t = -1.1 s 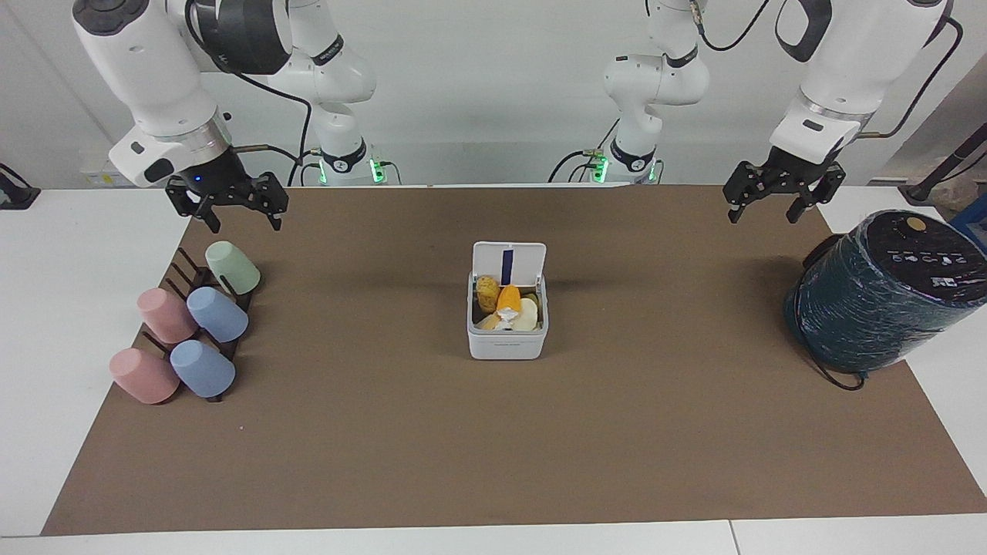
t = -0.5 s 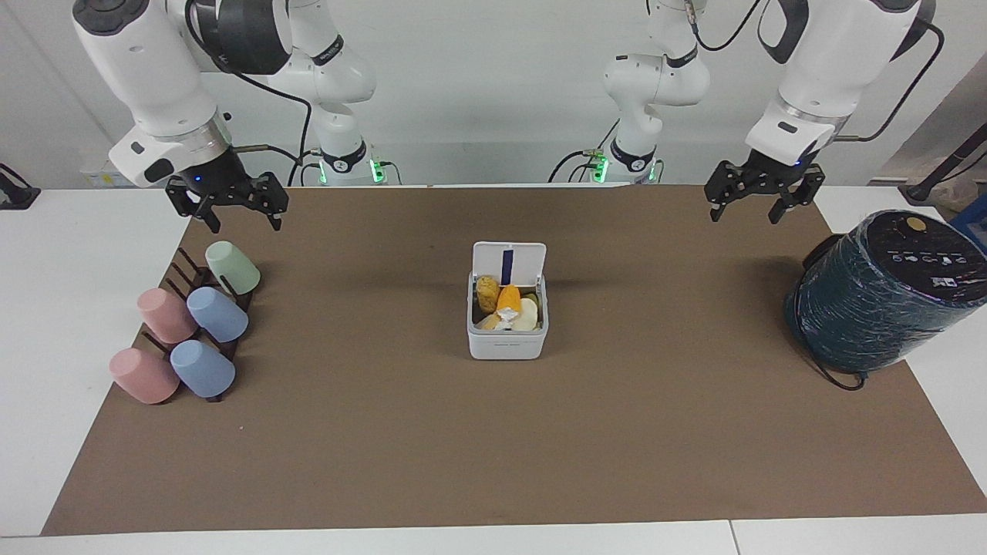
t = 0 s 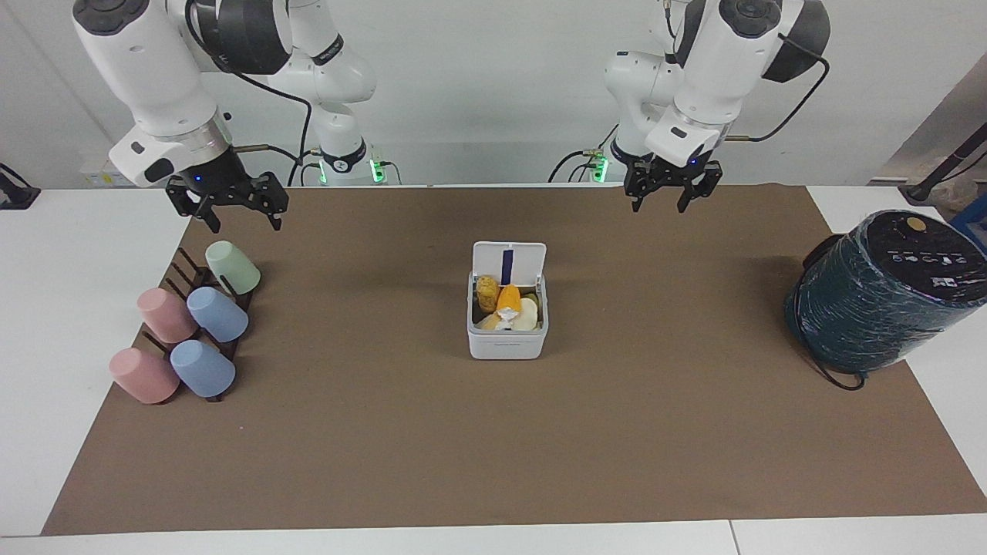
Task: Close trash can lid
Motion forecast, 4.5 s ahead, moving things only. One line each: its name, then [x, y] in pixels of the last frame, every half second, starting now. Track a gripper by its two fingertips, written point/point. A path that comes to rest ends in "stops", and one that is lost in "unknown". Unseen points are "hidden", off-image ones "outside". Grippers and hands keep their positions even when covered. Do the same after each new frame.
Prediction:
white trash can lid: [509, 264] [509, 264] [509, 264] [508, 267] [507, 278] [507, 292] [507, 301] stops
right gripper: [635, 211]/[682, 213] [580, 208]/[597, 208] [527, 218]/[535, 218] [509, 249]/[512, 249] [508, 279]/[511, 279] [504, 301]/[507, 301] [498, 318]/[501, 318] [521, 314]/[525, 314] [606, 297]/[610, 297] [677, 282]/[682, 282]

